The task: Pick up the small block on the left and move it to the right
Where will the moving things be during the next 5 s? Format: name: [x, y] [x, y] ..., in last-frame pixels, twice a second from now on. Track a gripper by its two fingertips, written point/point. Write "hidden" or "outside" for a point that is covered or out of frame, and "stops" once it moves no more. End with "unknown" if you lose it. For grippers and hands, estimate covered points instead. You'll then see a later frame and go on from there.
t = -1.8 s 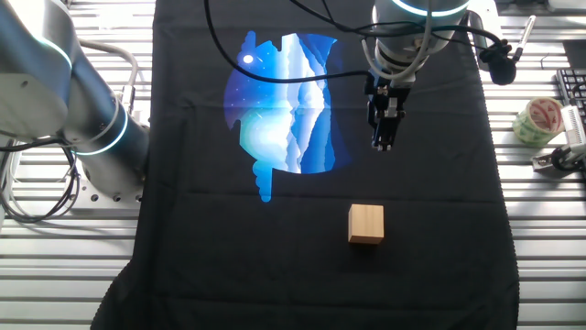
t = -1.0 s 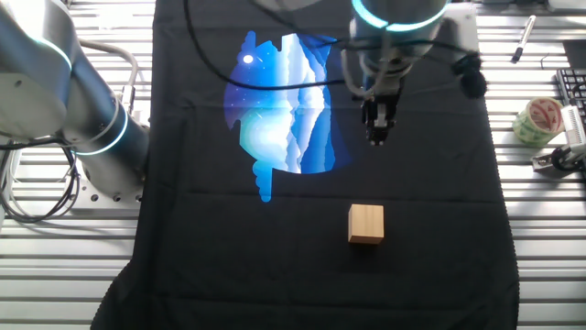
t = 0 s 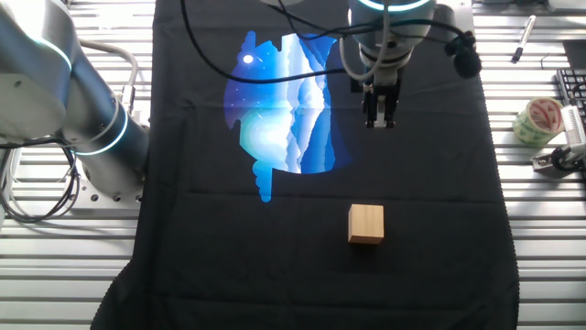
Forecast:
robot gripper: [379, 126]/[379, 122] [378, 126]/[378, 122] [377, 127]/[377, 123] [376, 128]/[376, 123] [378, 132]/[378, 121] [379, 141]/[379, 115] [378, 149]/[378, 109] [377, 150]/[377, 110] [373, 161]/[373, 121] [368, 176]/[367, 135] [363, 191]/[361, 150]

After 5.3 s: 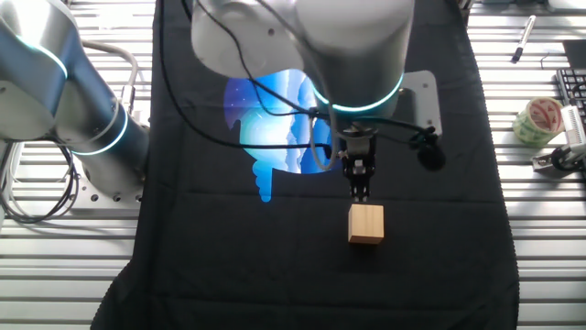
robot gripper: [360, 200]/[358, 159] [355, 216]/[352, 175] stops

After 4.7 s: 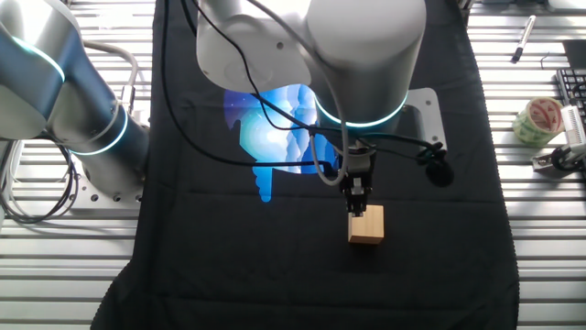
robot gripper: [357, 215]/[356, 174] [356, 215]/[355, 174] [355, 219]/[354, 178] [361, 228]/[359, 186] [366, 237]/[364, 194] [369, 242]/[367, 199] [370, 241]/[367, 198] [371, 240]/[368, 197] [372, 241]/[370, 198] stops

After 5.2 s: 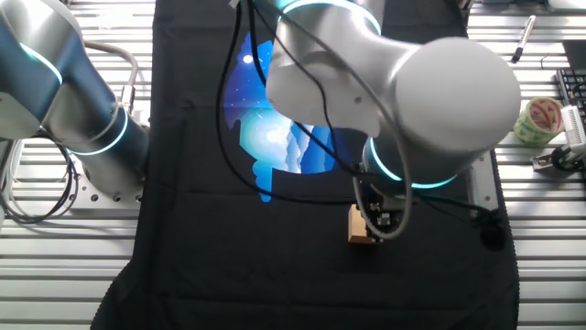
robot gripper: [375, 241]/[375, 198] [372, 237]/[371, 194] [370, 235]/[370, 191] [369, 235]/[370, 192] [369, 242]/[370, 199] [369, 245]/[370, 202] [369, 246]/[370, 203] [365, 253]/[367, 209] [367, 259]/[369, 215] stops

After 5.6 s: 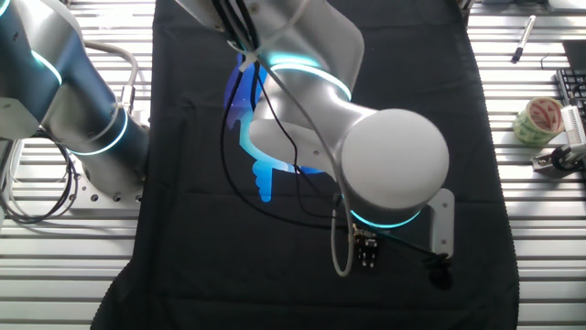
robot gripper: [367, 266]/[368, 219] [368, 266]/[369, 219] [369, 264]/[369, 218] [370, 261]/[369, 217] [370, 259]/[369, 217] [370, 259]/[369, 217] [370, 257]/[369, 217] [369, 249]/[368, 217] stops

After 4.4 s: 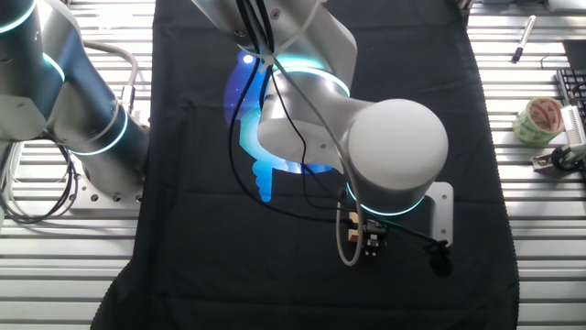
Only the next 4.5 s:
wooden cube: [366, 224] [365, 224] [365, 222] [367, 217] [368, 213] [366, 210] [366, 206] [371, 199] stops
robot gripper: [369, 249]/[368, 217] [368, 248]/[368, 216] [368, 247]/[368, 214] [370, 241]/[370, 209] [370, 238]/[371, 205] [369, 235]/[370, 201] [369, 232]/[370, 198] [373, 224]/[374, 190] stops

